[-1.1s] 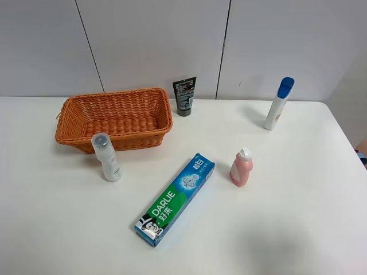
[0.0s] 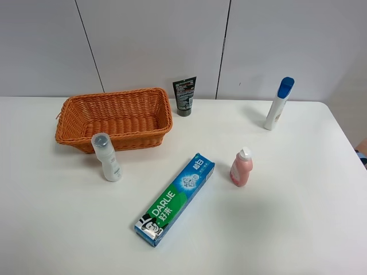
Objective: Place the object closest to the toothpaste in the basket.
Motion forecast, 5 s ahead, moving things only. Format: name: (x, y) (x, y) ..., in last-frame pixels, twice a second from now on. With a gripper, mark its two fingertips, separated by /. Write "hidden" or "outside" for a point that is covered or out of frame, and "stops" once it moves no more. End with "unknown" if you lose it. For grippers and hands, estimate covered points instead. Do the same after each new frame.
pink bottle: (241, 168) (241, 168) (241, 168) (241, 168) (241, 168) (241, 168) (238, 157) (203, 76) (156, 97) (132, 110) (118, 120)
black robot gripper: outside outside outside (226, 170)/(248, 160) (226, 173)/(247, 163) (225, 176)/(246, 167) (230, 161)/(244, 153) (196, 81)/(209, 72) (150, 105)/(161, 96) (134, 58)/(128, 50) outside

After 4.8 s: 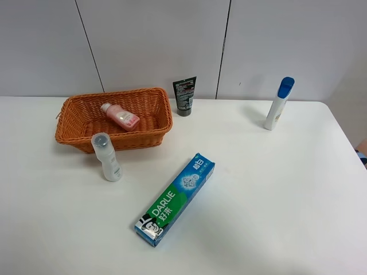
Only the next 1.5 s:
pink bottle: (121, 117) (113, 123) stops

